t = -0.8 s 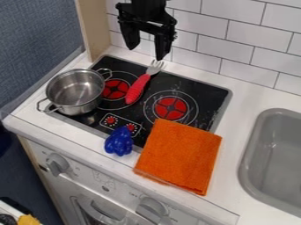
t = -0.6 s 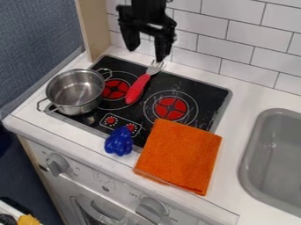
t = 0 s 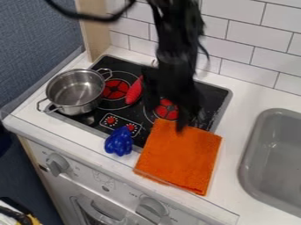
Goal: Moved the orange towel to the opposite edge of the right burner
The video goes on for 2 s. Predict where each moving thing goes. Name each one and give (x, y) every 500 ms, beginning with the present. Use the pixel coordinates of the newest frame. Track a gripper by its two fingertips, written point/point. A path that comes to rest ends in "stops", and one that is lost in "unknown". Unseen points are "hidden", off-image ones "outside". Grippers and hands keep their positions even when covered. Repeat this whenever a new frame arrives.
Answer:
orange towel: (178, 156) (181, 151) (194, 128) (200, 99) (201, 93)
black robot gripper: (150, 110)/(180, 132) (159, 145)/(189, 167) (175, 124)/(206, 139) (186, 95)/(214, 106) (187, 74)/(216, 85)

